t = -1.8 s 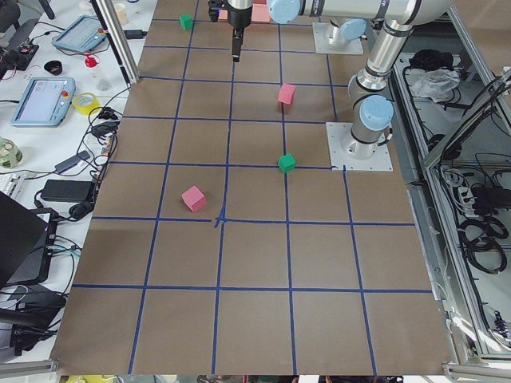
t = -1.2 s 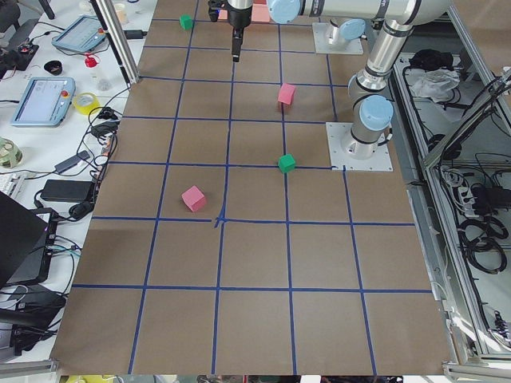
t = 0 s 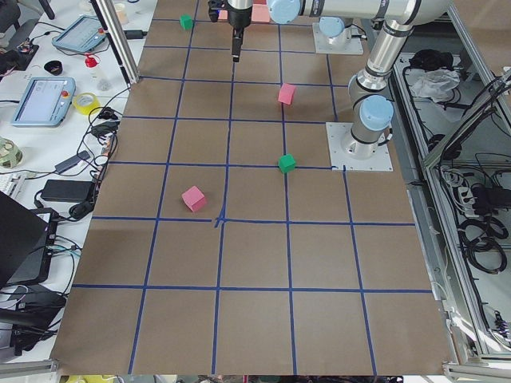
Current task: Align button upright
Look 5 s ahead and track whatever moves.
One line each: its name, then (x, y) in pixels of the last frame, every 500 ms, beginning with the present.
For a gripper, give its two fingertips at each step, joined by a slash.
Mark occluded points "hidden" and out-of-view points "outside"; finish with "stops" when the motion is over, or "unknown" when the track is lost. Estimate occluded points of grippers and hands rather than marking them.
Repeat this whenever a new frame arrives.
robot's right gripper: outside outside outside outside (237, 0)/outside (238, 3)/outside (238, 3)/outside (240, 6)/outside (241, 7)/outside (242, 9)/(242, 2) (243, 8)/(243, 4)

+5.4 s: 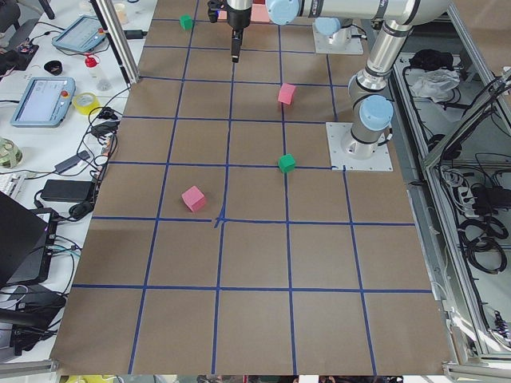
yellow-capped push button: hidden hidden hidden hidden hidden (223, 52) (227, 64) (231, 76) (233, 80) stops
robot's right gripper: (242, 6)/(242, 3) outside outside (223, 3)/outside (219, 30)/(221, 26) (219, 60)/(221, 56) (225, 75)/(227, 71) (227, 79)/(229, 75) (230, 81)/(231, 77) (230, 82)/(232, 75) (227, 77)/(230, 67)

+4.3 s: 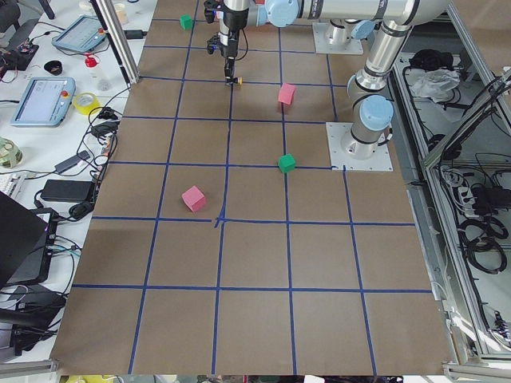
robot's right gripper: (230, 82)/(231, 77) (229, 81)/(231, 73) (227, 65)/(228, 55) (229, 17)/(231, 7) outside stops

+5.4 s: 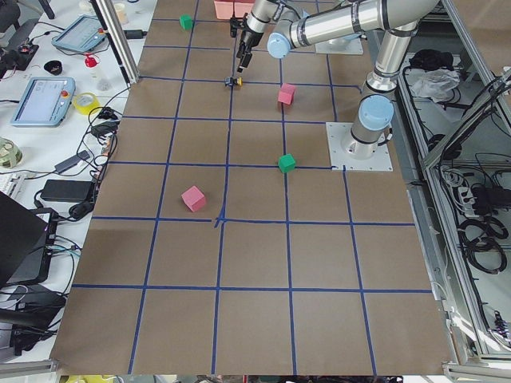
robot's left gripper: (239, 72)/(238, 59) (247, 85)/(247, 74) (245, 86)/(244, 75) (243, 88)/(243, 75) (241, 89)/(241, 78) (240, 89)/(240, 80) (236, 84)/(236, 77) (236, 83)/(236, 78) (234, 82)/(234, 77) (227, 83)/(226, 77) (231, 75)/(227, 70)

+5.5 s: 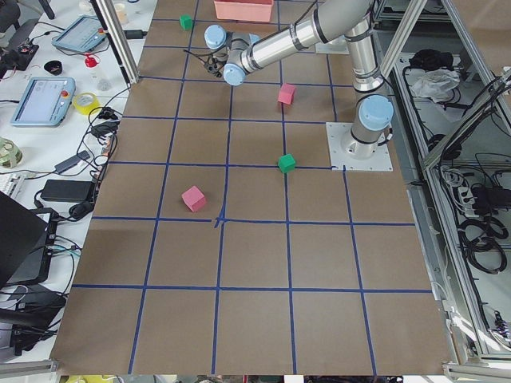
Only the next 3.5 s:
robot's left gripper: (234, 72)/(228, 67) (236, 74)/(230, 70) (240, 74)/(226, 65) (233, 62)/(217, 51) (240, 52)/(228, 38) (254, 55)/(245, 40) (256, 60)/(249, 44) (231, 66)/(226, 50)

